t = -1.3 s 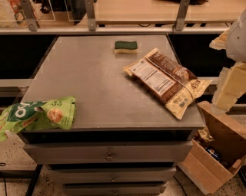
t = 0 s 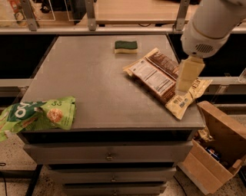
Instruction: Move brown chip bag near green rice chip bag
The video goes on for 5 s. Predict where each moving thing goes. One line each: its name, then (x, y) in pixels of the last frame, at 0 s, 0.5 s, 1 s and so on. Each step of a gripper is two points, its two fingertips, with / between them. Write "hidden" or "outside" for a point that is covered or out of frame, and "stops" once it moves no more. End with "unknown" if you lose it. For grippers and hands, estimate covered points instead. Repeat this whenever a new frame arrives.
brown chip bag: (167, 81) (167, 81) (167, 81) (167, 81) (167, 81) (167, 81) (166, 78) (156, 69) (139, 64) (119, 61) (100, 61)
robot gripper: (180, 93)/(184, 44) (165, 92)/(173, 47) (159, 91)/(170, 51) (158, 92)/(170, 55) (158, 95)/(170, 61) (158, 97)/(169, 68) (159, 93)/(166, 78) (153, 81)/(159, 68) (140, 75)/(145, 62) (124, 71)/(126, 59) (107, 70)/(108, 58)

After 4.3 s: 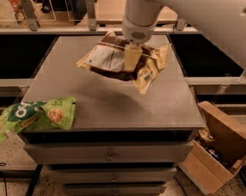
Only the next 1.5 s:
brown chip bag: (125, 60) (106, 61) (92, 62) (90, 63)
robot gripper: (129, 71)/(132, 59) (113, 71)/(114, 58) (100, 71)/(101, 59) (95, 72)/(96, 49)

